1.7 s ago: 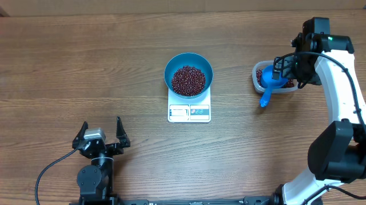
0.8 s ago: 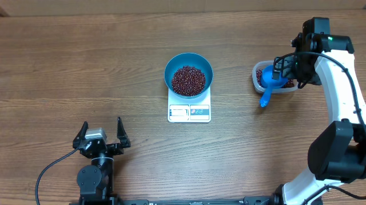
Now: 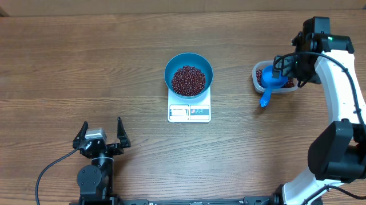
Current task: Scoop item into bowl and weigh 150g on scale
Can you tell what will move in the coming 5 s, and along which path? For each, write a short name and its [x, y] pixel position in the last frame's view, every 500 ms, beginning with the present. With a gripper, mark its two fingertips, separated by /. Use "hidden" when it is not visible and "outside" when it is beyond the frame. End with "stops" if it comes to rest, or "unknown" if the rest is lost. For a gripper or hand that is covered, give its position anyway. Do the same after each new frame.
robot's right gripper: [275, 75]/[305, 78] [274, 31]/[303, 34] [288, 9]/[323, 8] [276, 47]/[309, 43] [271, 88]/[306, 82] [266, 109]/[300, 104] [261, 116]/[293, 109] [260, 117]/[291, 111] stops

